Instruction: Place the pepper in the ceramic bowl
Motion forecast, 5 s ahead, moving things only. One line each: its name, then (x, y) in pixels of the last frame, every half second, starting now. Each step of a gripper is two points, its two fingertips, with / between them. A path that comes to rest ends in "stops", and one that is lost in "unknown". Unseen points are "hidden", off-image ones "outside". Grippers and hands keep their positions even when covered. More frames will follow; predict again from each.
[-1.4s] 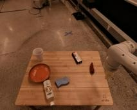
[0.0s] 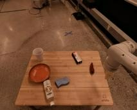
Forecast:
dark red pepper: (92, 69) (92, 69) (92, 69) (92, 69) (92, 69) (91, 69) (90, 68) (89, 68) (85, 69) (78, 72) (73, 74)
robot's right gripper: (105, 78)/(102, 66) (105, 78)/(102, 66) (104, 76)/(99, 64) (102, 74)/(95, 64) (99, 73)/(91, 64) (97, 73)/(88, 66) (92, 72)/(87, 69) (88, 71)/(88, 70) (80, 73)/(79, 73) (71, 77)/(70, 77) (71, 77)/(70, 77)

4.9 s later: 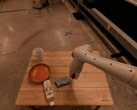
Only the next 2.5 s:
dark red pepper: (73, 74) (70, 72) (60, 69) (54, 69) (48, 69) (42, 69)
robot's right gripper: (71, 77)/(70, 77) (67, 75)/(66, 75) (58, 72)/(57, 72) (49, 72)/(48, 72) (45, 74)/(37, 75) (47, 71)/(33, 74)

